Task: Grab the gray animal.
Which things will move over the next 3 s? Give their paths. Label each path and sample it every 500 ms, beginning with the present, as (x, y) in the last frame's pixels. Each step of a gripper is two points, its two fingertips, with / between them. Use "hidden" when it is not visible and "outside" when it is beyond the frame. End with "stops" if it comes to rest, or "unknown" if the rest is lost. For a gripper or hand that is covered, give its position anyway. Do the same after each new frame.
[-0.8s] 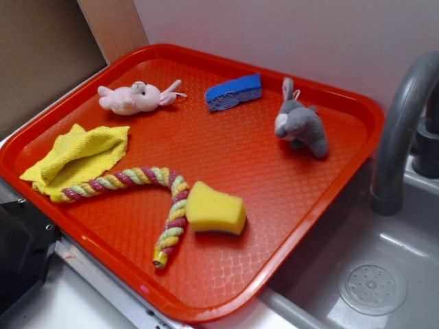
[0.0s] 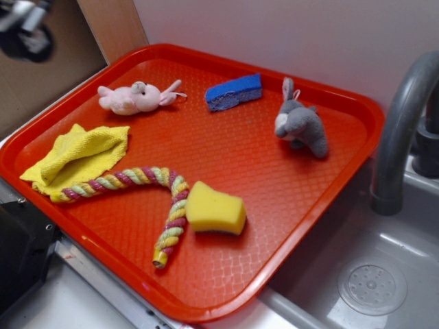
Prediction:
gray plush bunny: (301, 123) (301, 123) (301, 123) (305, 127) (306, 132) (290, 137) (265, 104)
robot gripper: (0, 69)/(29, 53) (116, 100)/(157, 86) (209, 113)/(259, 96) (257, 117)/(307, 105) (282, 129)/(326, 126) (273, 133)/(307, 135) (250, 93)/(283, 100)

